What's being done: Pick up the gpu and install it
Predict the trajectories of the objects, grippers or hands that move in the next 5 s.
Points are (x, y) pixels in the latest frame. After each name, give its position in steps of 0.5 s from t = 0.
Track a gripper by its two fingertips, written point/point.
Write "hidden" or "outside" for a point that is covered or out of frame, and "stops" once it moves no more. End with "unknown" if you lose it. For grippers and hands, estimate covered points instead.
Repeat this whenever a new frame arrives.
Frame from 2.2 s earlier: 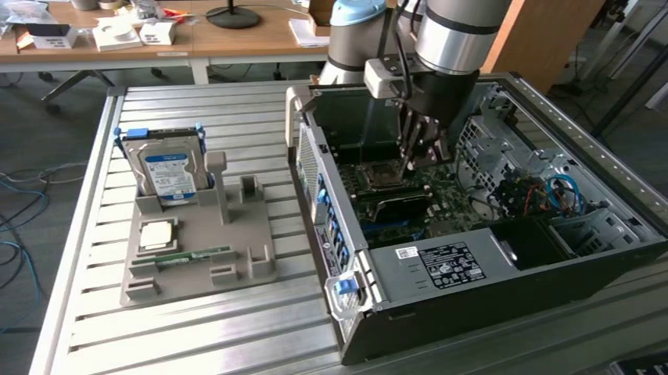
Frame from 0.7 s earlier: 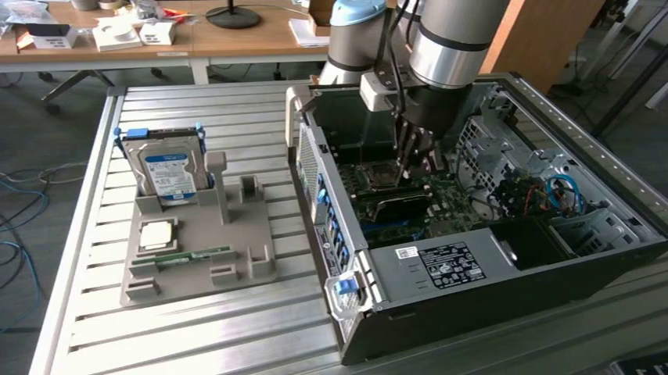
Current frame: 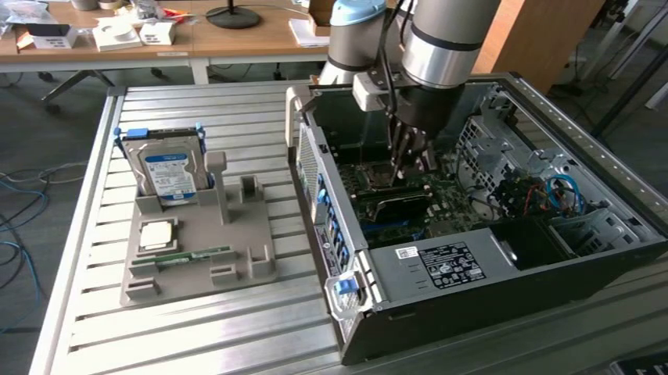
gripper: (396, 183)/(396, 184) (395, 186)/(395, 187) (394, 190)/(394, 190) (393, 192)/(393, 192) (392, 193)/(393, 194) (391, 193)/(391, 193) stops

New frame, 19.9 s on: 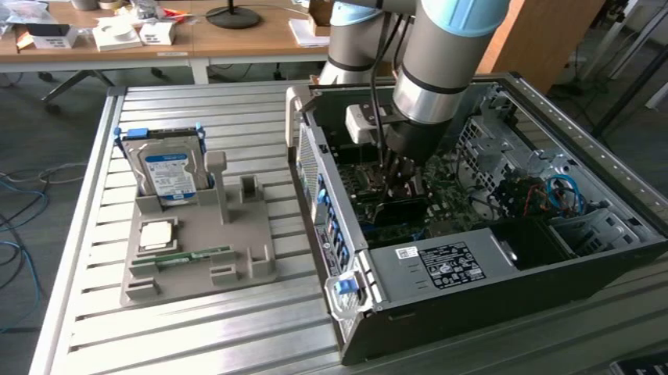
gripper: (387, 199)/(387, 200) (389, 193)/(389, 194) (391, 187)/(392, 187) (393, 183)/(393, 183) (394, 179)/(394, 180) (394, 179)/(394, 180) (395, 178)/(395, 178) (395, 177)/(396, 177) (396, 176)/(396, 177) (401, 176)/(401, 176) (408, 175)/(408, 175)

